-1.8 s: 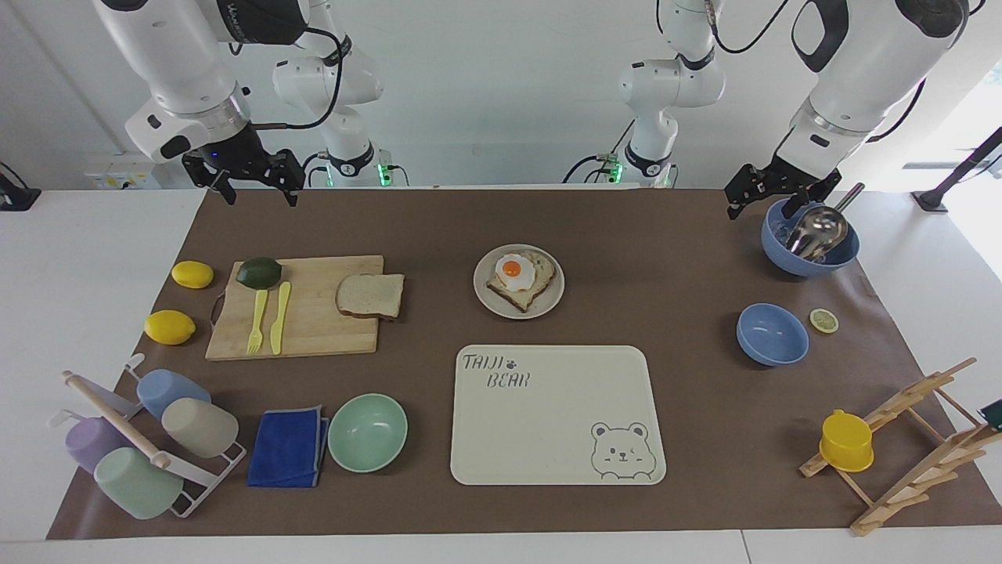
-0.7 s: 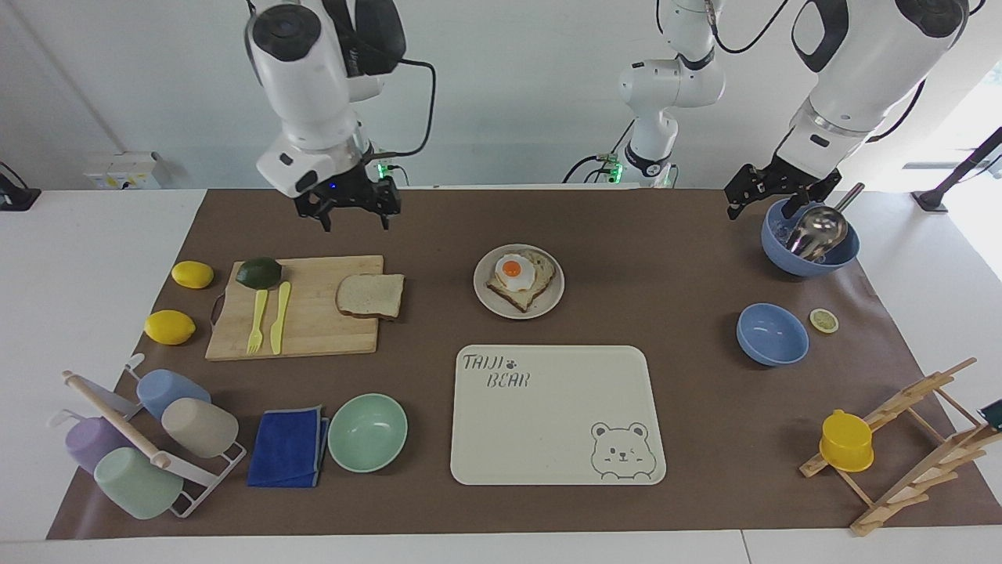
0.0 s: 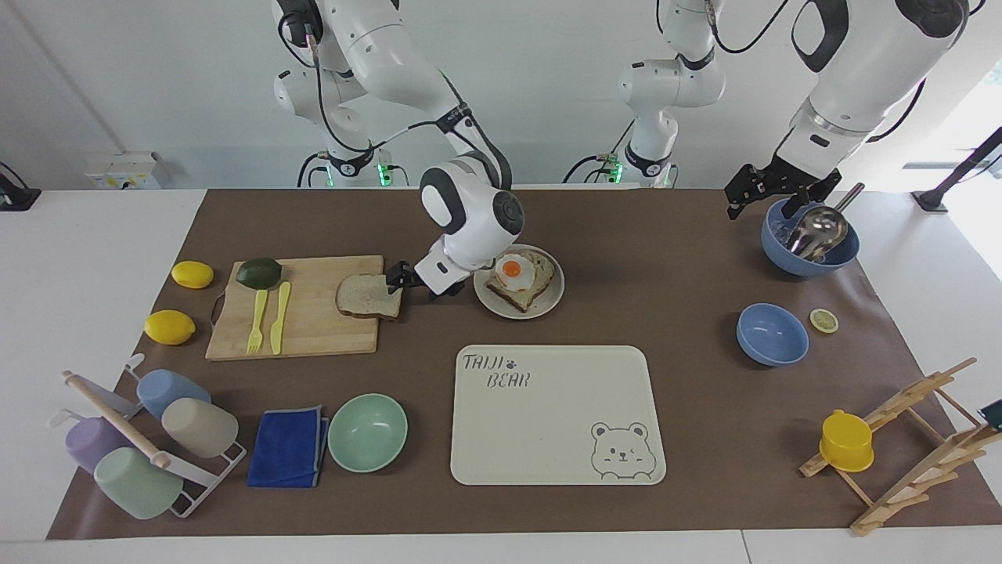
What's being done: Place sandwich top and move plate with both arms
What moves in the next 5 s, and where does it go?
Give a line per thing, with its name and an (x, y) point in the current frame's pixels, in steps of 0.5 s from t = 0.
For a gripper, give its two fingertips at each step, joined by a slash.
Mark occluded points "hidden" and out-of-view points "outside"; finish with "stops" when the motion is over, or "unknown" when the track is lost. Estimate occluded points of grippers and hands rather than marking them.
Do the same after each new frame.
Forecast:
plain bread slice: (370, 296) (370, 296) (370, 296) (362, 298) (394, 292) (496, 271) (507, 272) stops
robot's left gripper: (735, 215)/(786, 213) (735, 215)/(786, 213) (735, 215)/(786, 213) (735, 215)/(786, 213) (735, 215)/(786, 213) (735, 215)/(786, 213) (735, 215)/(786, 213) (735, 215)/(786, 213) (726, 218)/(777, 217) (615, 253)/(658, 254) (555, 285)/(592, 287)
robot's right gripper: (390, 291)/(428, 298) (379, 284)/(416, 290) (375, 285)/(411, 291) (378, 290)/(396, 293) (408, 279)/(414, 280) (512, 249)/(515, 249) (523, 254)/(529, 254) (499, 247)/(539, 247) (330, 234)/(387, 235) (245, 218)/(304, 220) (230, 208)/(287, 208)

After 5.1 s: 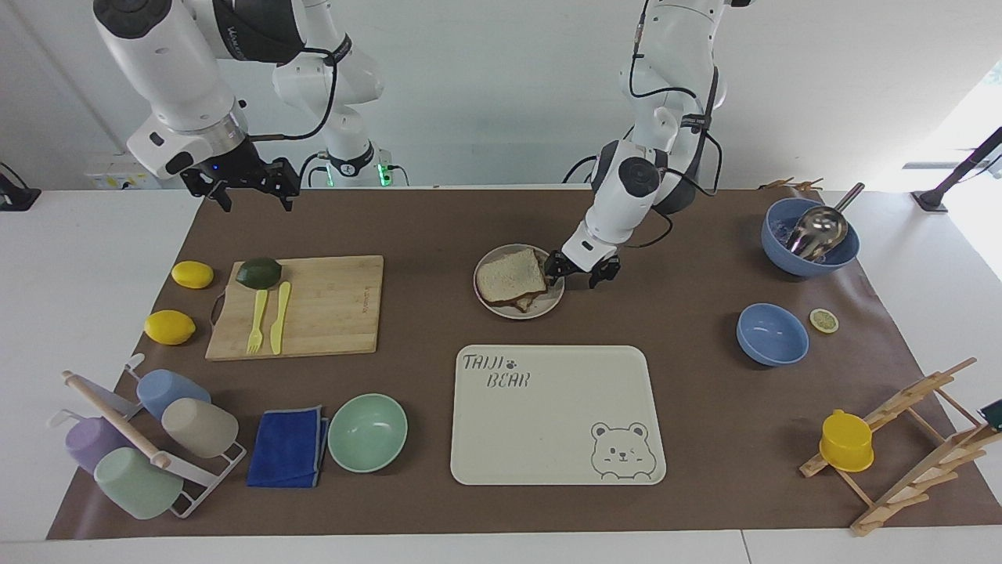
plain bread slice: (512, 277) (512, 277) (511, 278) (519, 283) (549, 318) (571, 400) (560, 405) stops
round beige plate: (518, 282) (518, 282) (518, 283) (526, 287) (557, 320) (578, 400) (569, 407) stops
bread slice with fried egg: (521, 280) (521, 280) (520, 281) (528, 286) (558, 318) (578, 399) (569, 405) stops
robot's left gripper: (553, 286)/(590, 288) (556, 289)/(584, 290) (559, 287)/(565, 287) (561, 286)/(562, 286) (615, 309)/(617, 310) (631, 393)/(633, 393) (618, 404)/(620, 404) (618, 400)/(644, 402) (710, 336)/(756, 336) (743, 240)/(793, 237) (729, 229)/(776, 225)
robot's right gripper: (230, 207)/(287, 207) (223, 207)/(280, 208) (222, 207)/(278, 208) (211, 208)/(267, 210) stops

